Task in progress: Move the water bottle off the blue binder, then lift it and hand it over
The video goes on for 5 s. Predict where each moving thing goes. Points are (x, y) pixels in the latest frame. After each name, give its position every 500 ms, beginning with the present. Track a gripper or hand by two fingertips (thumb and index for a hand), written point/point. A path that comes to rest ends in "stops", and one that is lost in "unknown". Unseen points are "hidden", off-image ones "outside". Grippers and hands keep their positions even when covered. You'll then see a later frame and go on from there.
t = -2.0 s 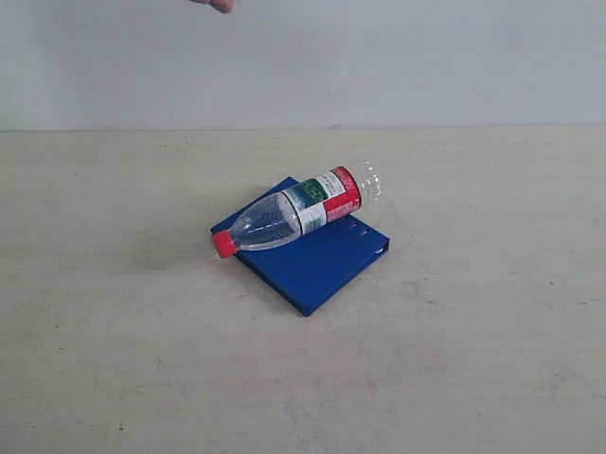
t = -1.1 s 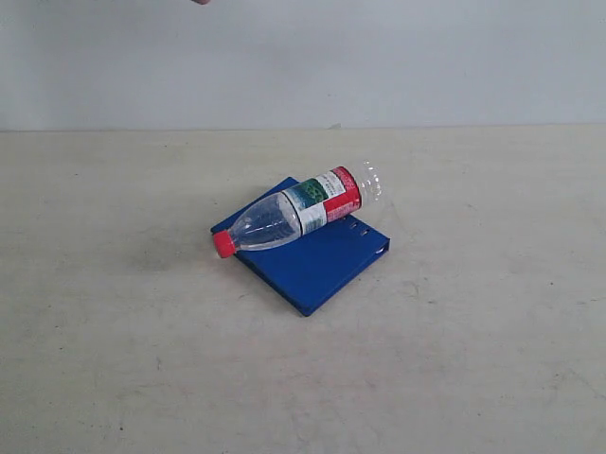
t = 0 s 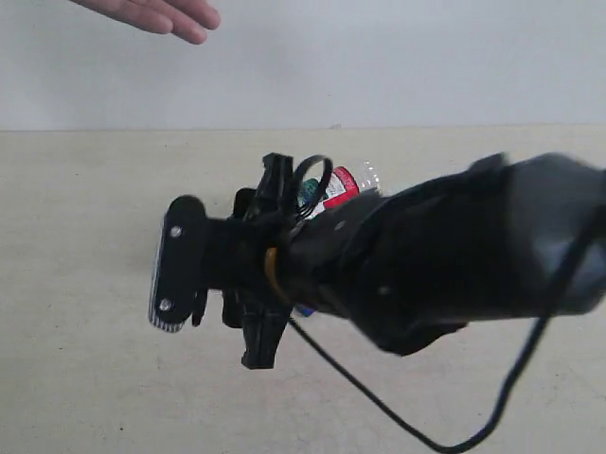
clear water bottle with red cap: (299, 210) (299, 210) (299, 210) (299, 210) (305, 215) (340, 224) (409, 174) (465, 141) (494, 145) (521, 149) (537, 152)
human hand: (156, 0)/(210, 4) (151, 0)/(208, 2) (142, 0)/(198, 1) (140, 0)/(195, 1) (138, 0)/(195, 1) (133, 0)/(189, 1) (116, 0)/(172, 1) (101, 0)/(162, 9) (100, 0)/(161, 10) (101, 0)/(159, 6) (102, 0)/(158, 2)
robot's right gripper: (231, 288)/(238, 221) (218, 280)/(216, 225) (228, 257)/(221, 207) (235, 260)/(230, 211) (232, 254)/(229, 224) (246, 208)/(255, 182) (347, 77)/(374, 66) (454, 65)/(484, 61) (420, 92)/(454, 73) (432, 81)/(467, 61) (445, 34)/(486, 14)

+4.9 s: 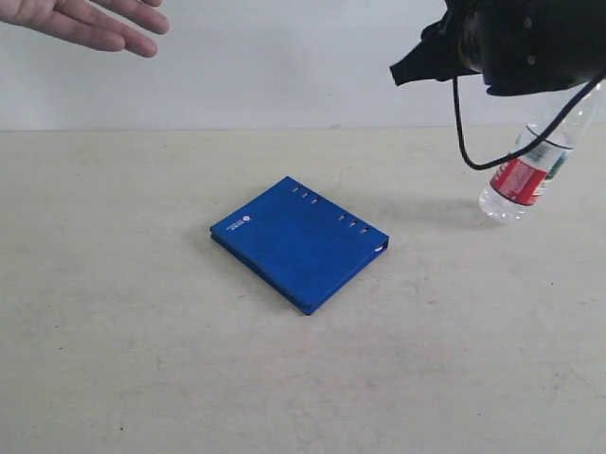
clear water bottle with red cap: (544, 153) (511, 147) stops
blue ring binder: (299, 244) (299, 244) (299, 244) (299, 244) (299, 244) (299, 244) (296, 246) (280, 254) (271, 258) (273, 257) (265, 248)
human hand: (102, 0)/(158, 2) (99, 0)/(156, 5) (85, 0)/(139, 5) (84, 0)/(137, 4) (83, 0)/(138, 1) outside outside outside (80, 0)/(132, 3) stops
robot's left gripper: outside outside outside outside outside (129, 293)/(131, 292) (183, 290)/(198, 275) (210, 254)/(232, 234) (204, 257)/(228, 238) (214, 270)/(237, 251) (257, 247)/(260, 244)
robot's right gripper: (441, 44)/(481, 25) outside (463, 108)/(463, 108) (336, 308)/(376, 287) (288, 176)/(331, 174) (314, 177)/(352, 178) (336, 222)/(370, 212) (313, 224)/(345, 218) (292, 234)/(324, 235) (289, 236)/(320, 236) (271, 246)/(299, 248)

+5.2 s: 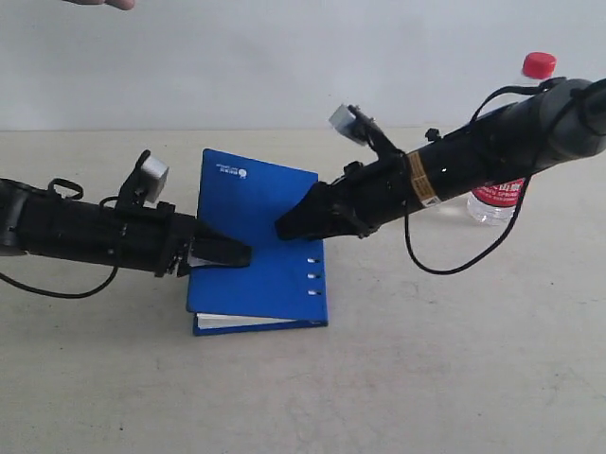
blue ring binder: (259, 243) (254, 222) (251, 236) (248, 251) (260, 228) (200, 150) (153, 87) (162, 84) (172, 81) (150, 54) (108, 145)
human hand: (79, 0)/(130, 2) (76, 0)/(126, 1) (77, 0)/(126, 1) (78, 0)/(127, 1) outside outside (130, 29)/(132, 47) (125, 28)/(150, 69) (120, 26)/(169, 91) (90, 22)/(135, 79) (19, 97)/(74, 165)
robot's left gripper: (253, 259)/(255, 258) (246, 246)/(247, 247) (239, 255)/(240, 255) (192, 241)/(224, 246) (81, 141)/(85, 142) outside outside outside outside stops
robot's right gripper: (276, 233)/(301, 234) (318, 219)/(341, 231) (254, 270)/(266, 259) (256, 278)/(269, 267) (257, 240)/(270, 222) (158, 140)/(181, 97) (138, 76)/(170, 36) (161, 27)/outside outside outside outside

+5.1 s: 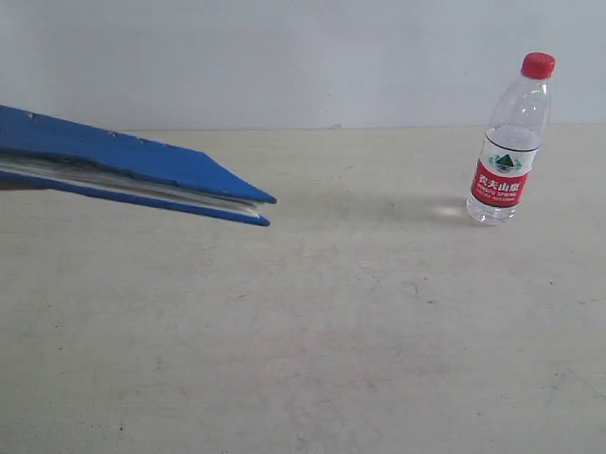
blue ring binder: (99, 163) (90, 164) (109, 142) (139, 167) (123, 125) (109, 107) (107, 105) (104, 118) (103, 122) (101, 122) (99, 125)
human hand: (5, 112)/(62, 182) outside (28, 98)/(93, 158) (88, 126)/(112, 199) (45, 98)/(89, 160) (9, 89)/(69, 141) (3, 91)/(50, 147) (0, 102)/(38, 161) (0, 105)/(35, 164) stops

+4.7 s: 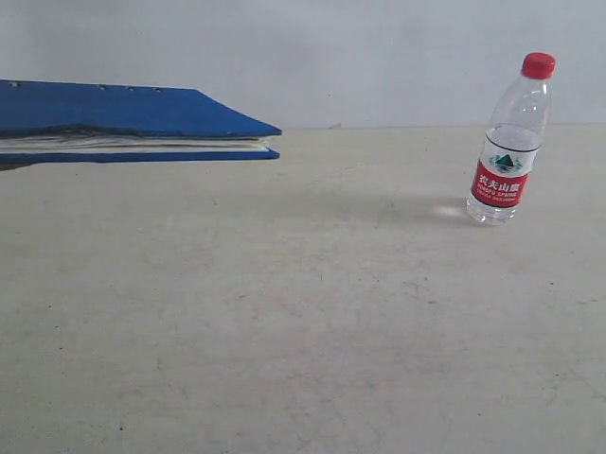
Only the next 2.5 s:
blue ring binder: (100, 122) (98, 128) (115, 158) (150, 179) (203, 127) (156, 216)
human hand: (0, 106)/(34, 163) (0, 110)/(32, 167) (47, 130)/(65, 193) (105, 144)/(101, 205) (151, 76)/(135, 147) (101, 161)/(97, 238)

